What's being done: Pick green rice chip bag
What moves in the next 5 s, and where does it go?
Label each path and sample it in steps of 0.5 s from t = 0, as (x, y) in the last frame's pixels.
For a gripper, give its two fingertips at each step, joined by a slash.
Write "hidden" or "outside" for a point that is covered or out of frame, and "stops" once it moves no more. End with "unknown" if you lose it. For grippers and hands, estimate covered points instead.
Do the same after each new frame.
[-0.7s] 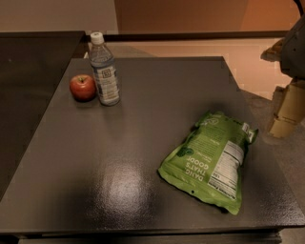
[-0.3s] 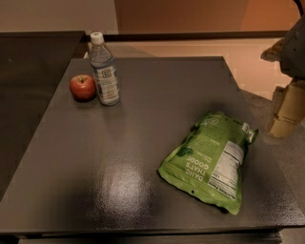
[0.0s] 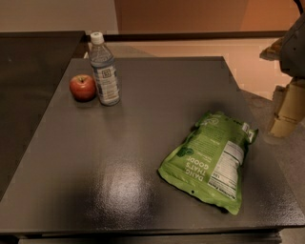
green rice chip bag: (212, 161) (212, 161) (212, 161) (212, 161) (212, 161) (212, 161) (212, 161) (211, 160) (208, 153) (204, 142) (200, 122)
robot gripper: (260, 56)/(269, 138) (241, 63)/(268, 145) (224, 76)/(265, 156) (209, 92)/(261, 168) (193, 107)/(257, 181) (191, 116)/(253, 186) (190, 126)/(241, 184) (195, 134)/(231, 175) (197, 131)/(222, 162) (196, 119)/(214, 148) (193, 98)/(210, 129)

